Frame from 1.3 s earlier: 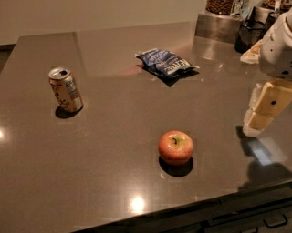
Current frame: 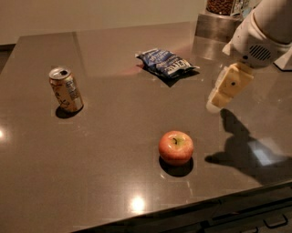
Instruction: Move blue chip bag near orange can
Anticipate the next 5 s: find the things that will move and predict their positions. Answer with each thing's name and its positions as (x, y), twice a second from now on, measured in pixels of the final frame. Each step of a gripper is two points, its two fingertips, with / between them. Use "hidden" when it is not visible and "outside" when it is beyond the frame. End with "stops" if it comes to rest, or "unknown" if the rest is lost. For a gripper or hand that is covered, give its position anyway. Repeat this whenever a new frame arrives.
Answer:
blue chip bag: (167, 64) (167, 64) (167, 64) (167, 64) (167, 64) (167, 64) (167, 64) (167, 64) (165, 63) (164, 63) (161, 63)
robot gripper: (212, 109)/(224, 51) (196, 100)/(220, 49) (184, 93)/(214, 47) (180, 89)/(211, 47) (170, 86)/(203, 47) (158, 81)/(192, 47) (149, 80)/(182, 51) (146, 80)/(177, 54) (149, 78)/(173, 57) (156, 74)/(167, 60) (160, 70)/(163, 64)

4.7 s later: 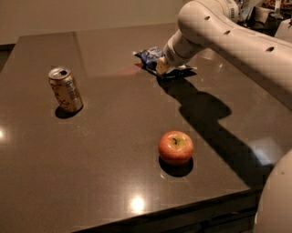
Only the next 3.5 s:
blue chip bag: (164, 62) (153, 65) (130, 73) (115, 80) (108, 83) (104, 85) (104, 88) (103, 91)
orange can: (66, 90) (66, 90) (66, 90) (66, 90) (66, 90) (64, 90) (61, 91) (58, 91)
robot gripper: (159, 72)/(165, 62) (156, 71)/(159, 66) (143, 77)/(146, 71) (129, 83)/(132, 77) (122, 85)/(125, 79) (118, 88)/(122, 79) (113, 93)/(122, 77) (110, 96)/(122, 76)

